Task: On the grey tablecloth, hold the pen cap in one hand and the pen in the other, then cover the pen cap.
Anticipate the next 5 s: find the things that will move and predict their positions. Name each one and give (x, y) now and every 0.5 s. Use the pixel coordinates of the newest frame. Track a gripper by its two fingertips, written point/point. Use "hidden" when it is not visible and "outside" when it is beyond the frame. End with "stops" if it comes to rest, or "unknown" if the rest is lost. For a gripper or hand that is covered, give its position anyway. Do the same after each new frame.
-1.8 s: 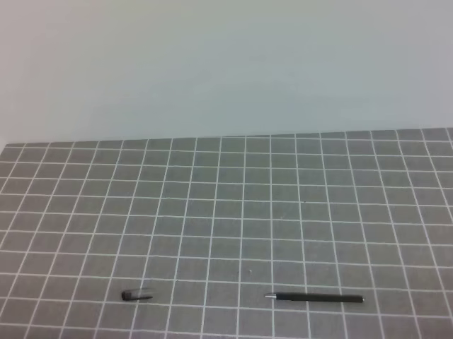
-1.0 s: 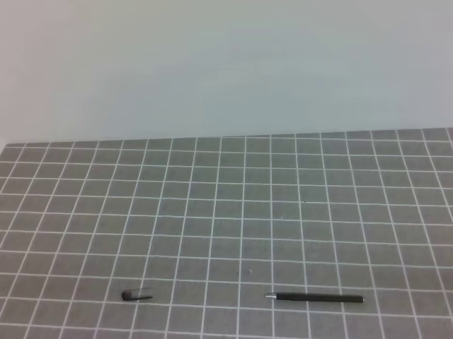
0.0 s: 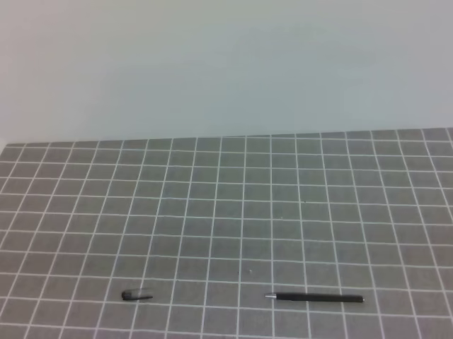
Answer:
right gripper: outside outside outside (362, 256)/(363, 230) (359, 289)/(353, 260) (358, 307)/(350, 279) (355, 306)/(349, 285) (353, 304)/(350, 288) (352, 302)/(350, 291) (353, 303)/(352, 294) (355, 304)/(353, 296)

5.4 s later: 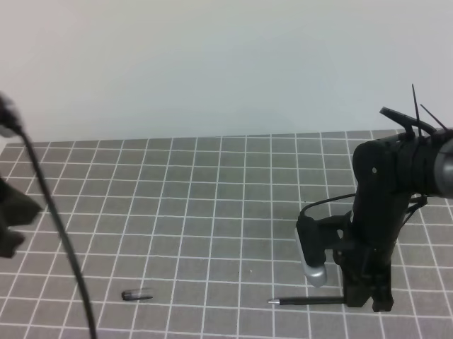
black pen: (318, 300) (318, 300) (319, 301) (321, 302) (321, 302) (317, 285) (301, 253) (285, 242) (285, 242) (283, 242) (284, 235)
clear and black pen cap: (137, 295) (137, 295) (137, 295) (137, 295) (136, 297) (137, 295) (139, 290) (139, 290) (139, 288) (130, 267) (122, 214)
left gripper: (20, 242)/(39, 210) (81, 253)/(96, 228) (101, 279)/(111, 256) (122, 306)/(127, 283) (124, 303)/(127, 289) (123, 286)/(125, 279) (124, 262)/(126, 253) (131, 280)/(134, 262) (130, 295)/(133, 280) (121, 272)/(123, 264) (114, 218)/(115, 211)
right gripper: (355, 304)/(353, 296) (355, 305)/(354, 296) (356, 305)/(355, 297) (357, 306)/(356, 297) (357, 306)/(356, 297) (352, 291)/(351, 283) (334, 261)/(334, 254) (321, 251)/(321, 243) (321, 251)/(321, 244) (319, 252)/(319, 245) (316, 248)/(317, 240)

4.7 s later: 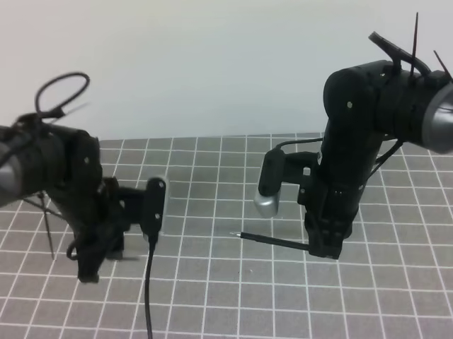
black pen: (282, 242) (285, 231) (285, 203) (263, 258) (251, 254) (241, 254) (235, 262) (232, 270) (233, 269) (235, 271) (229, 273)
clear and black pen cap: (124, 254) (120, 188) hidden (117, 185) (131, 208) (143, 223) (149, 225) (152, 225) (154, 230) (159, 235) (156, 233)
left gripper: (115, 258)/(118, 251) (113, 192)/(114, 184) (103, 182)/(103, 176) (103, 186)/(103, 179) (120, 209)/(120, 201) (133, 222)/(132, 215) (139, 222)/(137, 215) (143, 222)/(141, 215) (144, 226)/(142, 218) (149, 232)/(148, 225) (147, 230)/(146, 222)
right gripper: (317, 253)/(318, 245) (316, 245)/(317, 237) (319, 225)/(322, 217) (302, 278)/(304, 269) (292, 279)/(296, 270) (283, 283)/(288, 273) (276, 290)/(281, 280) (275, 298)/(279, 288) (276, 298)/(281, 287) (279, 299)/(283, 289) (273, 302)/(277, 292)

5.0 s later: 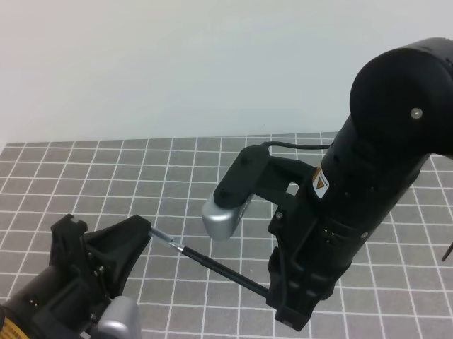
black pen: (229, 273) (227, 275) (226, 276) (224, 276) (218, 273) (218, 275) (220, 271) (218, 270) (214, 263) (223, 249) (284, 225)
clear and black pen cap: (156, 233) (157, 233) (161, 237) (161, 238) (162, 241) (166, 244) (170, 248) (170, 249) (165, 241) (177, 223) (250, 194)
left gripper: (147, 230)/(146, 222) (149, 230)/(147, 222) (151, 233)/(150, 225) (152, 235)/(150, 227) (154, 237)/(152, 229) (157, 241)/(155, 234) (161, 247)/(159, 239) (160, 247)/(158, 240) (162, 247)/(159, 238) (171, 257)/(164, 246) (130, 227)/(113, 220)
right gripper: (273, 302)/(277, 292) (270, 305)/(275, 295) (270, 305)/(274, 295) (267, 305)/(272, 295) (261, 301)/(265, 290) (260, 303)/(264, 293) (259, 293)/(262, 283) (254, 292)/(257, 282) (248, 285)/(252, 275) (253, 270)/(256, 261) (291, 238)/(297, 230)

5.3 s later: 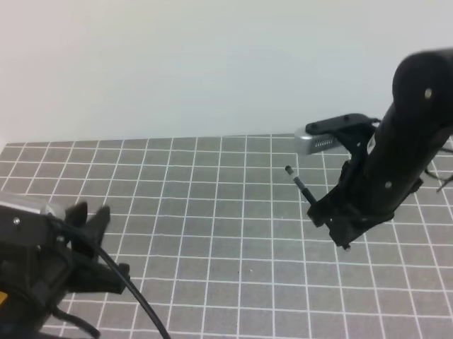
black pen: (320, 210) (325, 227) (324, 244) (326, 250) stops
clear and black pen cap: (294, 177) (311, 191) (312, 211) (314, 218) stops
left gripper: (106, 210)/(83, 205) (93, 245)/(62, 244) (91, 247)/(60, 247) (92, 248)/(61, 248) (93, 249)/(62, 248) (93, 249)/(62, 248) (96, 250)/(65, 249) (104, 253)/(72, 252) (110, 255)/(78, 255) (112, 256)/(81, 256) (123, 261)/(92, 262)
right gripper: (314, 219)/(321, 211) (320, 231)/(329, 229) (319, 248)/(328, 246) (312, 250)/(333, 246) (328, 227)/(358, 221) (360, 194)/(390, 189) outside outside outside outside outside

